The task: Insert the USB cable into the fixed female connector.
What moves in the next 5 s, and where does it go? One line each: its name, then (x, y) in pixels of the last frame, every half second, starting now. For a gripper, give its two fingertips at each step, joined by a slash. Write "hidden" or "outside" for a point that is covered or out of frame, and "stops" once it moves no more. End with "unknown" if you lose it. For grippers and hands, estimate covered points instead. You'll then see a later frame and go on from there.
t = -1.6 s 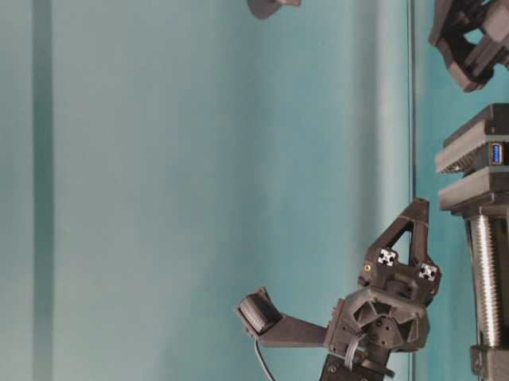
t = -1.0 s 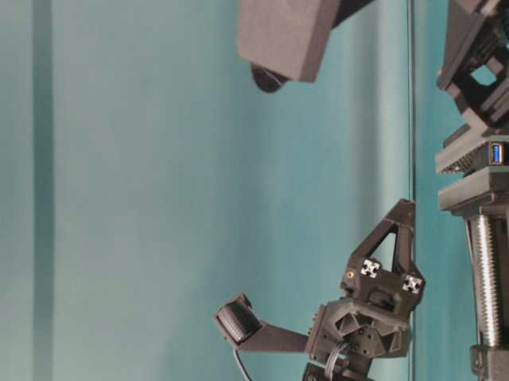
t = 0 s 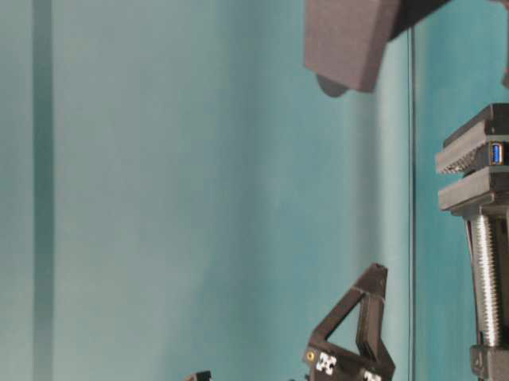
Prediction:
left gripper: (375, 265)/(384, 268) (349, 309)/(359, 314) (327, 348)/(337, 354) (321, 363)/(331, 370) outside outside outside outside outside outside outside

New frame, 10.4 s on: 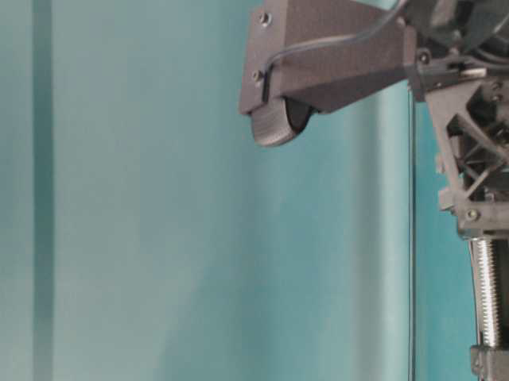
right gripper: (506, 161)/(506, 144) (502, 161)/(502, 144) (501, 161)/(501, 144) (501, 161)/(501, 144) (502, 161)/(502, 144) (502, 166)/(502, 140) (501, 171)/(501, 136) (479, 173)/(479, 136) (446, 173)/(446, 136) (444, 158)/(445, 126) (446, 115)/(453, 97)

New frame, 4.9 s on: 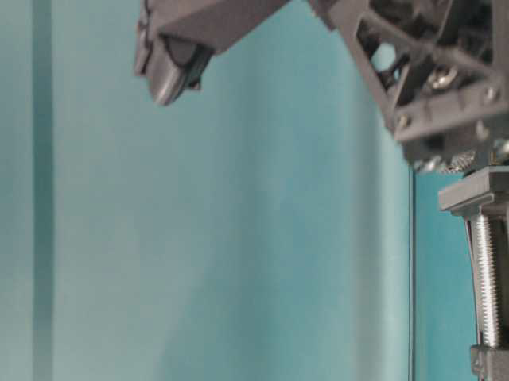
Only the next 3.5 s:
right gripper: (445, 127)/(450, 105) (447, 80)/(461, 76) (436, 32)/(449, 27) outside outside outside outside outside

